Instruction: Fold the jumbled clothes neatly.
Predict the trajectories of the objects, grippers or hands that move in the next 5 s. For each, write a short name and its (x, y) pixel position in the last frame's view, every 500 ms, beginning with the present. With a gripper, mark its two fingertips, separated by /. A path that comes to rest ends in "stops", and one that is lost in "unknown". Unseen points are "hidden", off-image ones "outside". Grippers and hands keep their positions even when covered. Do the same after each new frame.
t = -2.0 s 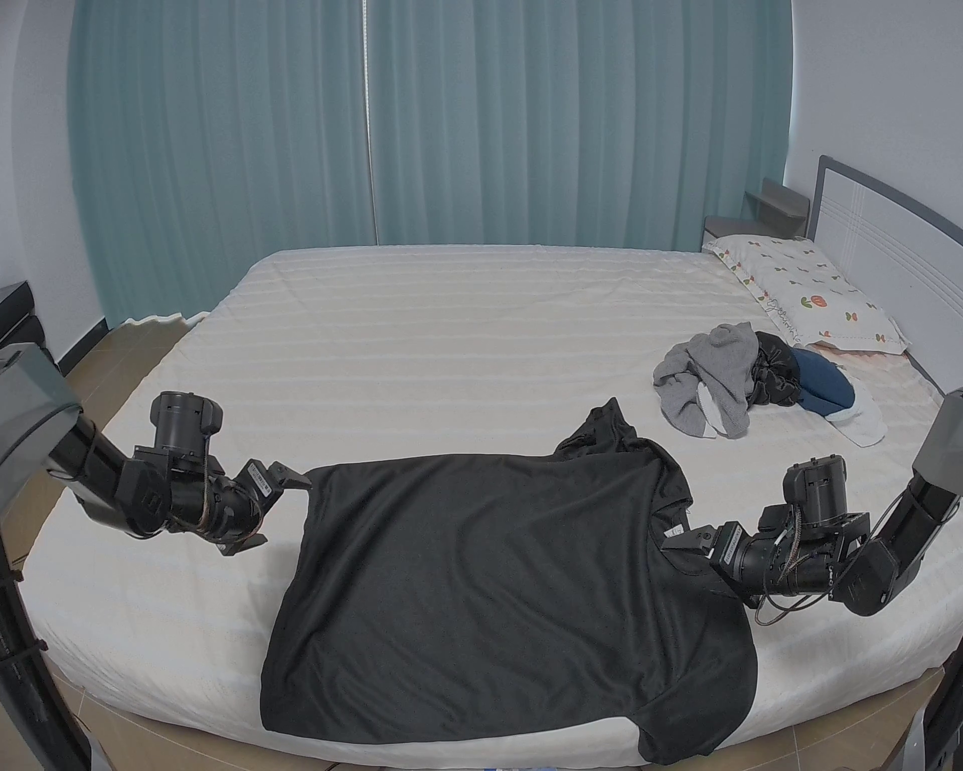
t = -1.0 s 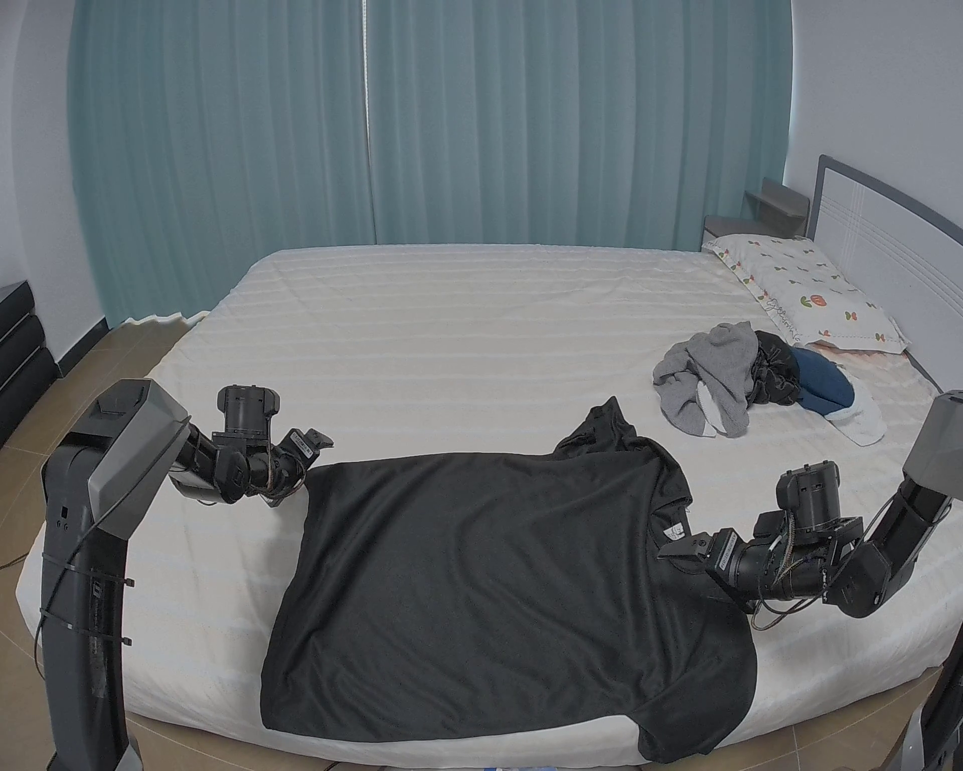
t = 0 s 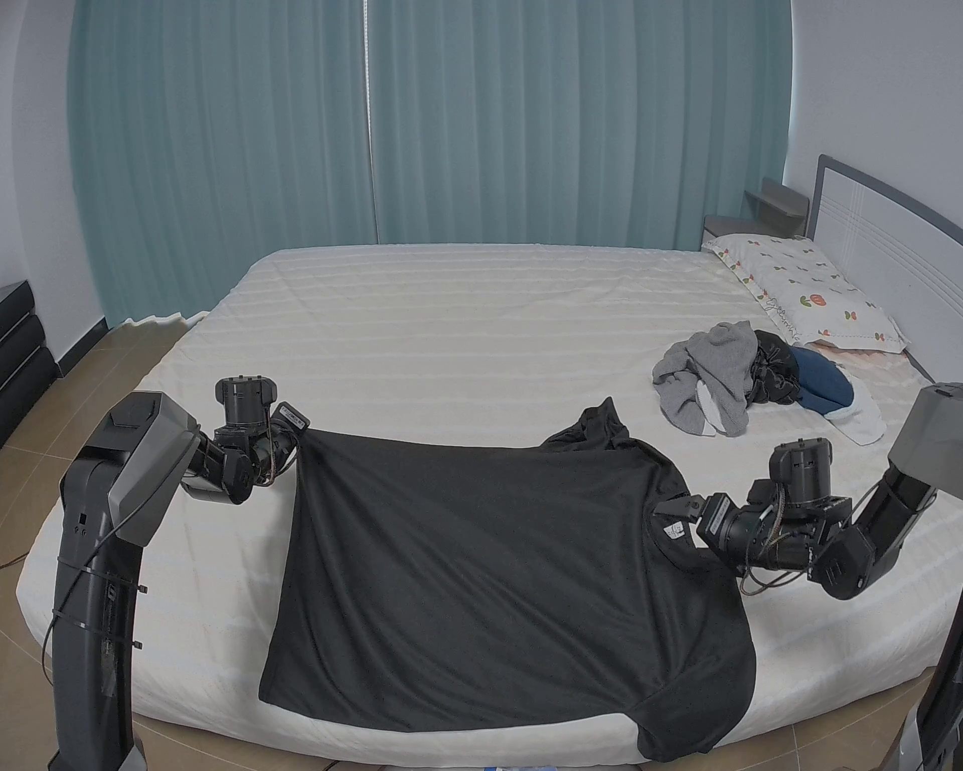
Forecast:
black t-shirt: (512, 581) (504, 576) (500, 574) (501, 575) (501, 575) (502, 569) stops
robot's left gripper: (293, 432)/(295, 430) (278, 427)/(279, 424) (271, 426)/(273, 423) (275, 436)/(277, 434) (278, 439)/(280, 437) (280, 431)/(282, 428) (286, 427)/(288, 425) (292, 435)/(294, 432) (278, 468)/(312, 425) (264, 483)/(299, 437) (253, 547)/(290, 496)
robot's right gripper: (659, 494)/(698, 535) (649, 438)/(689, 477) (644, 434)/(686, 463) (616, 432)/(663, 447) (630, 444)/(635, 445) (655, 417)/(658, 418) (668, 399)/(671, 400) (669, 410)/(671, 411) (647, 404)/(691, 428) (670, 416)/(711, 451) (680, 477)/(720, 521)

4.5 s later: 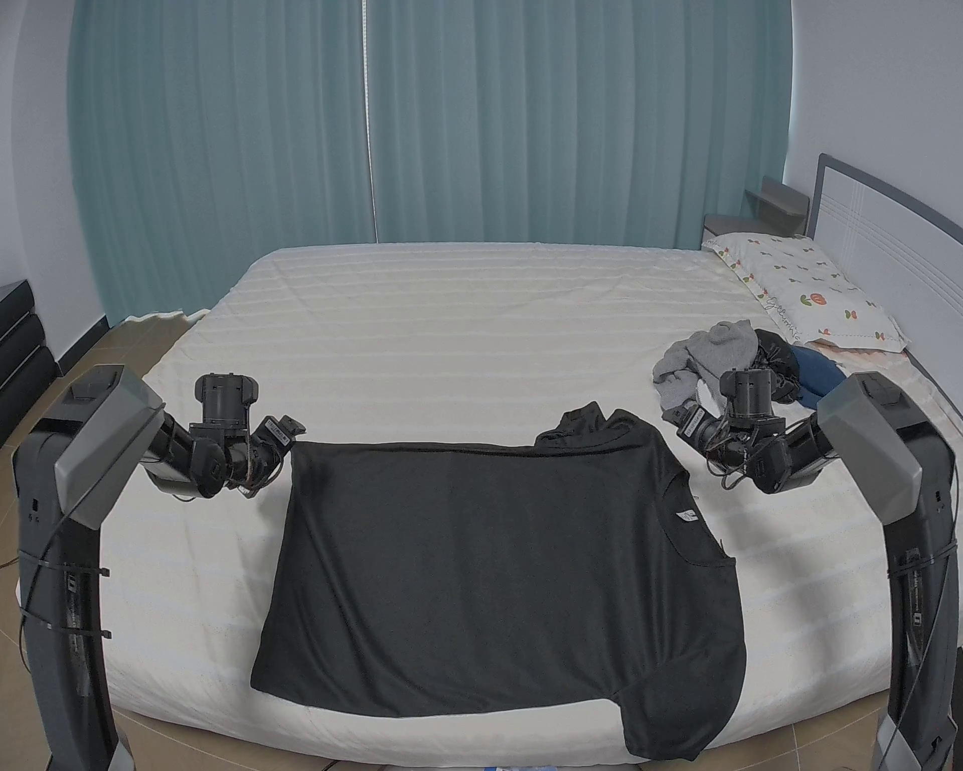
black t-shirt: (506, 571) (506, 567) (506, 563) (503, 537) (494, 533) (480, 535) (480, 537) (480, 538) stops
robot's left gripper: (264, 483)/(299, 437) (253, 547)/(290, 496) (263, 600)/(297, 545) (266, 614)/(299, 557) (265, 616)/(298, 560) (232, 632)/(275, 587) (235, 651)/(278, 609) (250, 639)/(257, 632) (237, 648)/(239, 646) (230, 661)/(233, 660) (228, 658)/(231, 657)
robot's right gripper: (670, 416)/(711, 451) (680, 477)/(720, 521) (692, 520)/(729, 565) (691, 530)/(728, 575) (692, 531)/(729, 575) (692, 535)/(731, 578) (694, 537)/(732, 580) (693, 541)/(732, 582) (690, 576)/(735, 605) (679, 606)/(726, 630) (671, 601)/(704, 618)

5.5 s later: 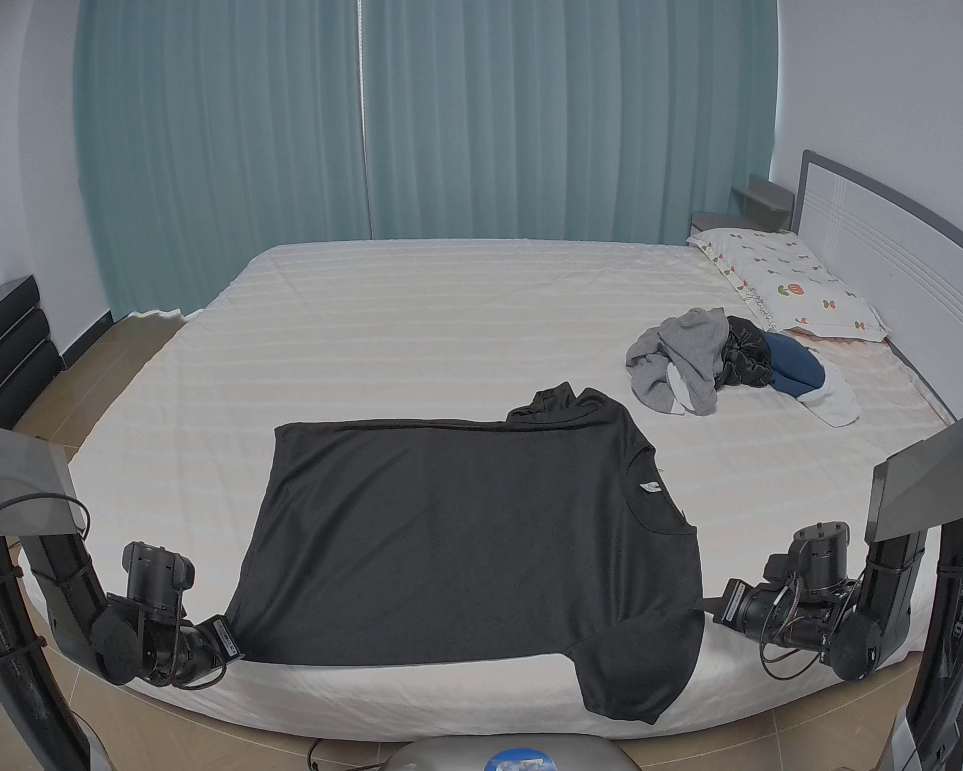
robot's left gripper: (228, 653)/(231, 651) (227, 649)/(230, 648) (228, 651)/(231, 649) (228, 652)/(231, 650) (230, 652)/(233, 651) (231, 652)/(234, 651) (232, 653)/(235, 651) (232, 654)/(235, 652) (233, 656)/(236, 654) (240, 662)/(243, 660) (218, 673)/(267, 647)
robot's right gripper: (701, 592)/(703, 593) (689, 589)/(718, 605) (673, 608)/(713, 628) (699, 630)/(702, 631) (712, 640)/(716, 641) (685, 619)/(728, 634) (685, 627)/(700, 632) (709, 644)/(711, 645) (719, 672)/(721, 672) (724, 675)/(727, 675) (708, 669)/(742, 665)

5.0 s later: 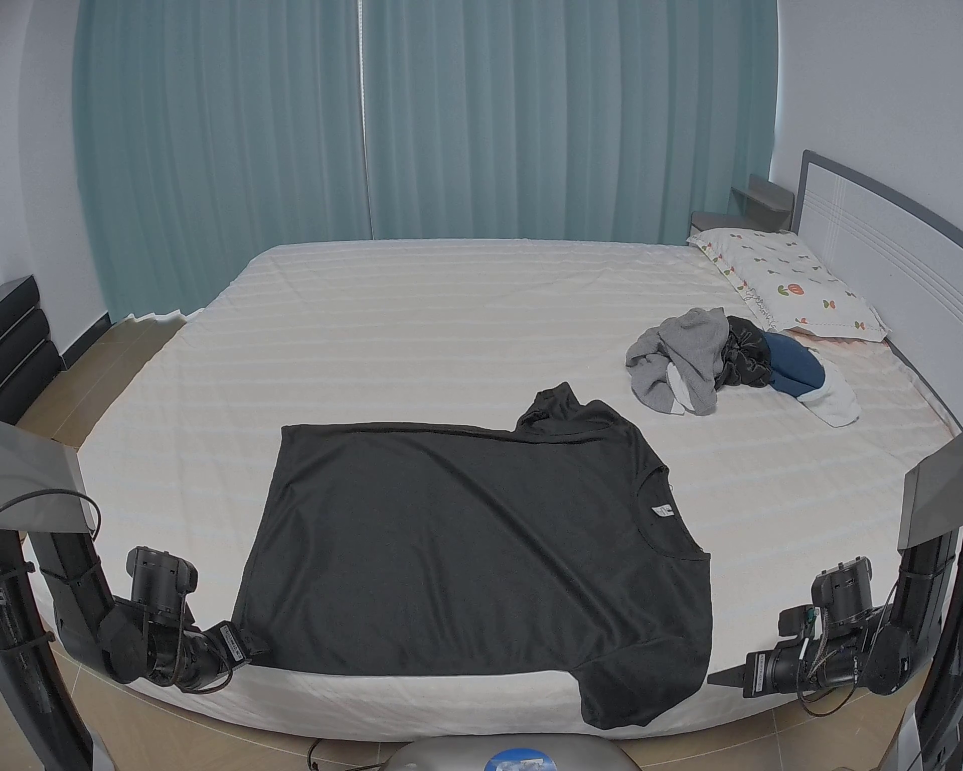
black t-shirt: (483, 553) (496, 553) (509, 553) (516, 559) (518, 571) (527, 579) (537, 587) stops
robot's left gripper: (218, 673)/(267, 647) (211, 651)/(262, 620) (207, 641)/(253, 604) (212, 637)/(253, 596) (212, 636)/(253, 594) (211, 635)/(252, 593) (225, 635)/(264, 590) (240, 615)/(279, 567) (257, 598)/(293, 545) (261, 603)/(296, 550) (266, 605)/(300, 550)
robot's right gripper: (708, 669)/(742, 665) (706, 624)/(753, 629) (710, 581)/(751, 599) (709, 562)/(746, 587) (705, 565)/(743, 589) (704, 561)/(742, 585) (692, 519)/(730, 545) (664, 456)/(706, 488) (647, 431)/(689, 469) (645, 416)/(690, 445) (643, 423)/(685, 440)

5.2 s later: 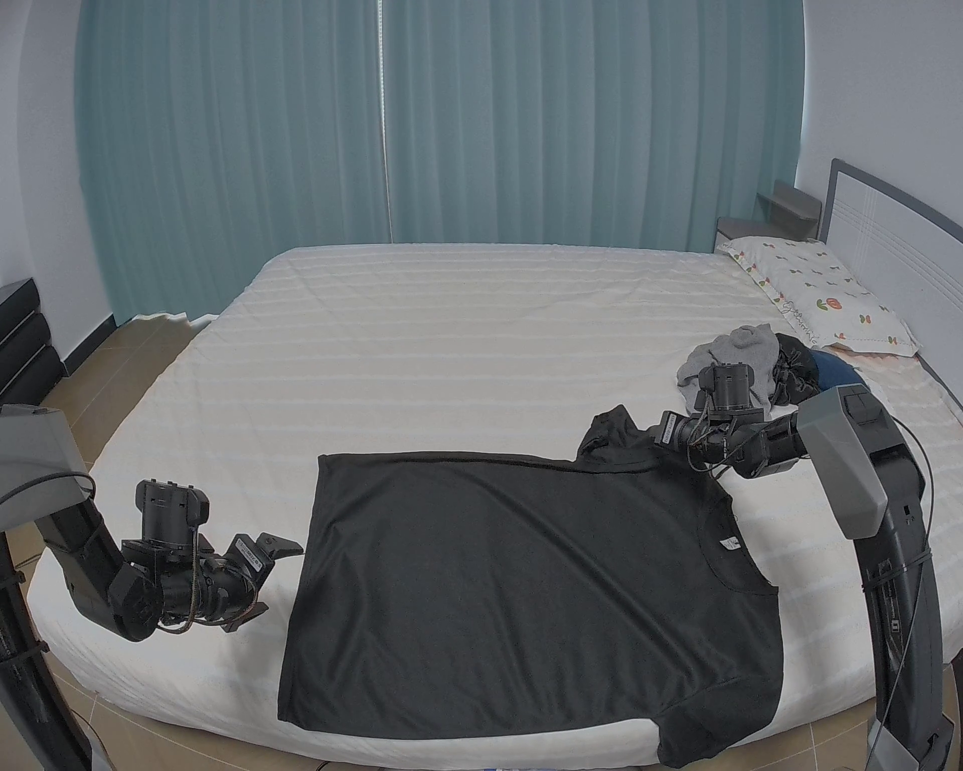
robot's left gripper: (266, 605)/(300, 551) (267, 597)/(301, 542) (269, 601)/(303, 547) (268, 603)/(303, 549) (270, 563)/(304, 509) (288, 497)/(321, 444) (305, 476)/(337, 429) (330, 470)/(343, 453) (322, 445)/(324, 442) (319, 447)/(321, 445) (319, 457)/(322, 454)
robot's right gripper: (659, 427)/(670, 431) (675, 408)/(678, 409) (647, 413)/(689, 434) (662, 433)/(667, 434) (675, 422)/(678, 424) (681, 415)/(683, 416) (687, 414)/(689, 415) (685, 413)/(687, 415) (691, 402)/(693, 404) (698, 392)/(699, 393) (671, 400)/(707, 424)

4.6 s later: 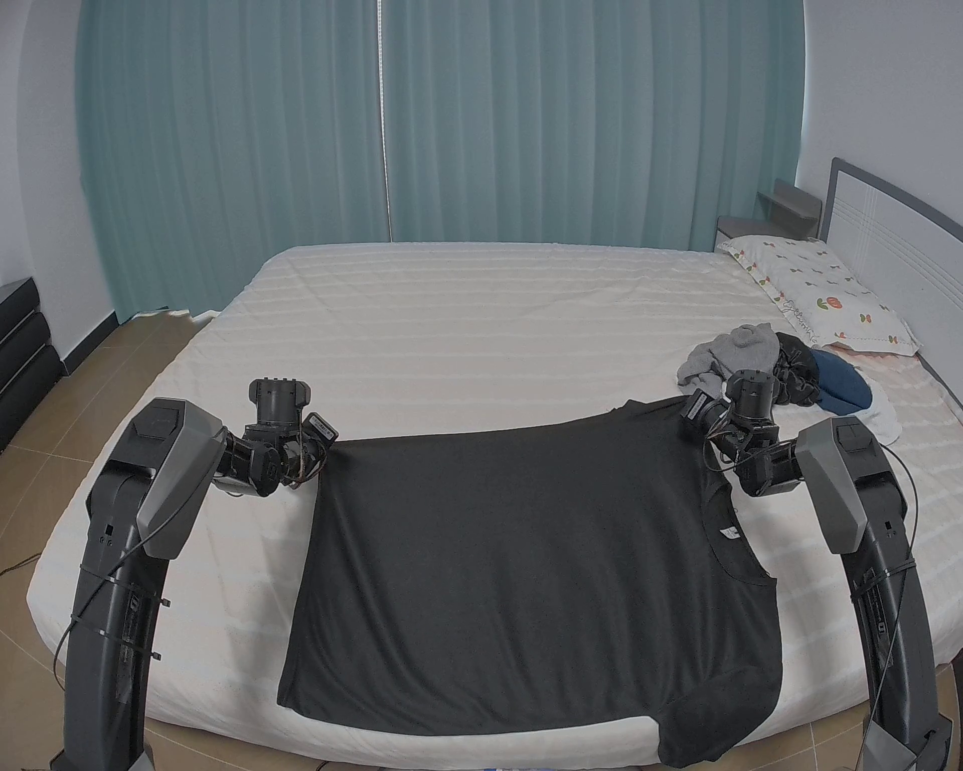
black t-shirt: (542, 578) (539, 586) (539, 586) (539, 586) (539, 586) (539, 586) (542, 584) (542, 584) (542, 584) (540, 564) (539, 545)
robot's left gripper: (319, 448)/(320, 445) (316, 461)/(325, 451) (293, 477)/(328, 432) (289, 503)/(318, 451) (289, 513)/(316, 459) (288, 515)/(316, 462) (289, 515)/(317, 462) (289, 521)/(318, 468) (283, 529)/(313, 474) (277, 567)/(308, 510) (269, 617)/(299, 561)
robot's right gripper: (696, 399)/(698, 400) (672, 397)/(708, 423) (678, 411)/(713, 443) (671, 408)/(709, 434) (663, 429)/(687, 443) (688, 432)/(690, 433) (701, 424)/(703, 425) (689, 413)/(718, 432) (694, 421)/(729, 450) (713, 468)/(745, 506) (729, 515)/(755, 557)

